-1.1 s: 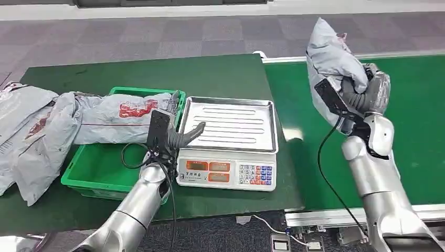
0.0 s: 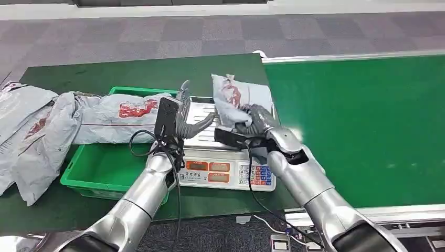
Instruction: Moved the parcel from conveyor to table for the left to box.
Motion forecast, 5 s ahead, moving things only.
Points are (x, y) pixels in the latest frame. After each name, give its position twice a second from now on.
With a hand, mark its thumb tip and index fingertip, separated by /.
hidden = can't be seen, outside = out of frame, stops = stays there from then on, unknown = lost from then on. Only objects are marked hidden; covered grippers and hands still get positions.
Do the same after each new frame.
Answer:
grey plastic parcel with red print: (241, 104) (234, 112) (233, 116) (233, 121) (234, 123) (235, 123) (234, 124) (236, 127) (233, 123) (224, 96) (206, 74)
left robot hand: (213, 114)/(188, 81) (214, 116)/(188, 83) (212, 118)/(185, 84) (213, 119)/(188, 83) (216, 118)/(191, 82) (232, 139)/(212, 97) (234, 152)/(236, 129) (229, 152)/(236, 134) (225, 145)/(232, 131) (221, 108)/(222, 86) (207, 77)/(202, 49)
right robot hand: (237, 125)/(243, 107) (229, 138)/(232, 119) (227, 137)/(226, 113) (249, 125)/(249, 95) (307, 102)/(320, 65) (330, 122)/(350, 77) (328, 104)/(343, 91) (313, 107)/(337, 90) (311, 116)/(333, 97) (314, 113)/(336, 94) (317, 111)/(339, 93)

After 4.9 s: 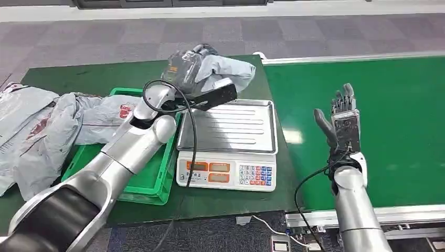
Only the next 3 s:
grey plastic parcel with red print: (217, 75) (162, 70) (139, 67) (140, 71) (144, 79) (138, 99) (130, 121)
left robot hand: (217, 78)/(214, 51) (168, 72)/(152, 41) (148, 70)/(126, 37) (150, 72)/(126, 39) (154, 77)/(126, 42) (154, 107)/(130, 80) (154, 143)/(133, 126)
right robot hand: (317, 110)/(339, 92) (317, 115)/(339, 97) (316, 117)/(339, 100) (316, 117)/(338, 101) (316, 119)/(337, 103) (323, 127)/(345, 109) (333, 136)/(355, 117)

